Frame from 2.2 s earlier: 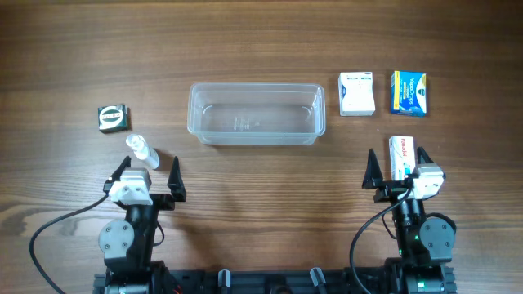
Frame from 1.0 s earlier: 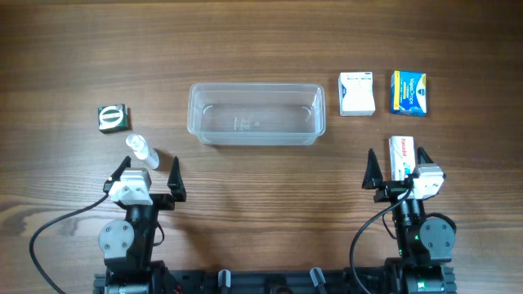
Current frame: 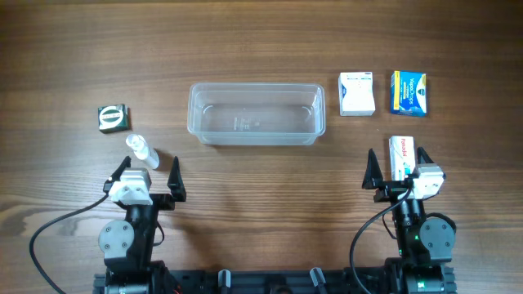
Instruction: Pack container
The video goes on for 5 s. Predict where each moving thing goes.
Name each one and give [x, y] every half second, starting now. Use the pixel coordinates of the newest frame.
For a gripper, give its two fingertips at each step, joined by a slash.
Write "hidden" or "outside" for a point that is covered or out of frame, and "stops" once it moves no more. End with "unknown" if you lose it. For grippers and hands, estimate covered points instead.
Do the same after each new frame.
robot's right gripper: [373, 150]/[417, 148] [373, 150]/[417, 148] [373, 150]/[417, 148] [373, 150]/[417, 148] [373, 150]/[417, 148] [376, 147]/[421, 146] [379, 111]/[428, 105] [372, 52]/[419, 38] [406, 72]/[448, 70] [393, 88]/[429, 87] [396, 91]/[433, 88]

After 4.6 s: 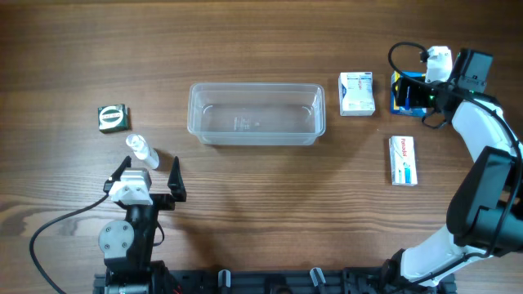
blue and yellow VapoDrops box: [409, 93] [409, 92] [410, 92] [409, 78] [408, 55] [377, 65] [339, 83] [301, 100] [299, 108] [298, 116] [296, 120]
robot's right gripper: [394, 87]/[430, 85] [396, 92]/[432, 89] [394, 98]/[424, 96] [397, 95]/[423, 94] [398, 59]/[425, 60] [313, 72]/[332, 70] [287, 96]/[312, 95] [287, 106]/[314, 104] [287, 105]/[313, 105] stops

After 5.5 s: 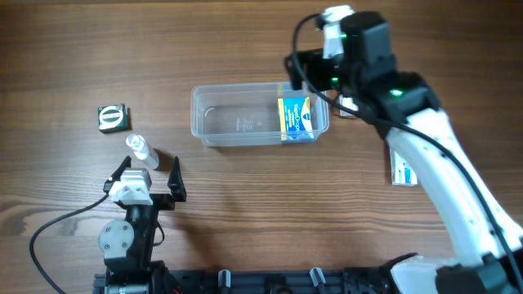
white medicine box: [356, 94] [356, 94] [356, 94] [356, 94] [356, 94] [356, 92] [356, 83] [344, 74] [311, 92] [304, 105] [301, 112]
robot's right gripper: [294, 59]/[337, 52] [352, 54]/[395, 55] [340, 76]/[377, 75] [338, 84]/[374, 83] [340, 94]/[369, 95] [342, 94]/[367, 95] [351, 74]/[378, 75] [326, 77]/[352, 80] [295, 93]/[323, 93] [293, 102]/[321, 104] [290, 99]/[322, 101]

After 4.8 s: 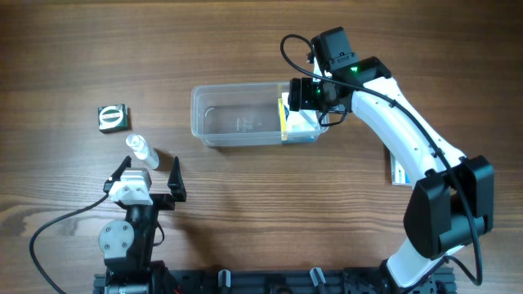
narrow Panadol box: [403, 161] [403, 161] [403, 161] [403, 161] [403, 160] [404, 160] [404, 160] [403, 160] [401, 159] [397, 157] [394, 155]
robot's right gripper: [291, 100]/[323, 102] [299, 90]/[334, 92] [400, 96]/[441, 110] [389, 133]/[421, 150] [382, 148]/[412, 166] [391, 149]/[422, 167] [388, 150]/[423, 166] [388, 153]/[419, 163] [387, 142]/[407, 151] [383, 143]/[401, 152] [380, 148]/[403, 155]

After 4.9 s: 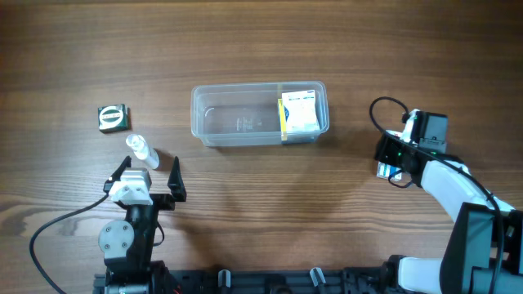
narrow Panadol box: [394, 155] [394, 154] [393, 143] [380, 93] [304, 79] [263, 93] [254, 109] [251, 112] [250, 112] stops
robot's right gripper: [379, 146]/[402, 153] [384, 151]/[405, 156] [387, 139]/[402, 143] [369, 87]/[385, 89] [291, 77]/[307, 67] [249, 94]/[260, 81] [242, 107]/[248, 89] [243, 107]/[244, 93] [248, 109]/[249, 94] [253, 109]/[254, 94] [253, 114]/[254, 95]

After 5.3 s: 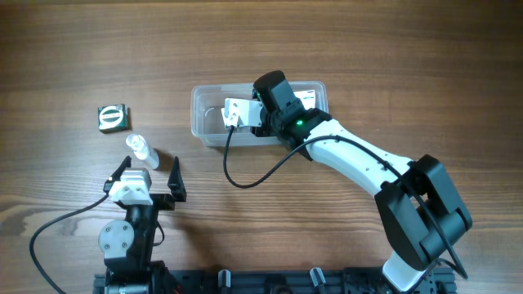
robot's left gripper: [131, 158]/[175, 158] [131, 158]/[175, 158] [131, 158]/[175, 158] [131, 158]/[175, 158] [131, 158]/[175, 158] [130, 153]/[175, 155] [109, 139]/[154, 130] [91, 112]/[134, 97] [58, 128]/[94, 102] [67, 130]/[101, 105] [68, 123]/[102, 100]
robot's right gripper: [253, 115]/[254, 94] [246, 117]/[253, 91] [240, 97]/[259, 79] [372, 51]/[420, 66] [448, 63]/[482, 97] stops

